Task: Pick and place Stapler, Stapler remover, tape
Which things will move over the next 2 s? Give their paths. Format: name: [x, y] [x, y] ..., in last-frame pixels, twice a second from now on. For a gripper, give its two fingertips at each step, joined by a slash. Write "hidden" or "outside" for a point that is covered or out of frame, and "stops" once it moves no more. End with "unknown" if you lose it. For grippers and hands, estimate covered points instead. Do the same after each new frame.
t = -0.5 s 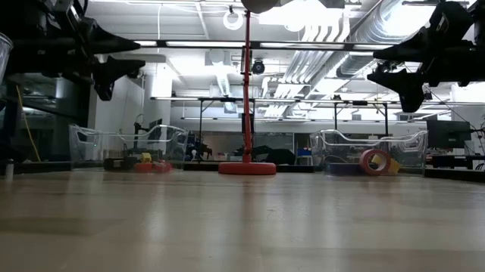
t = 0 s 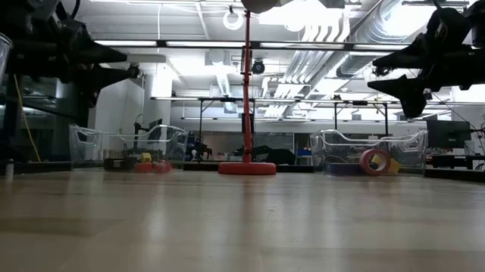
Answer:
robot's left gripper: [131, 78]/[127, 63] [127, 87]/[124, 74] stops

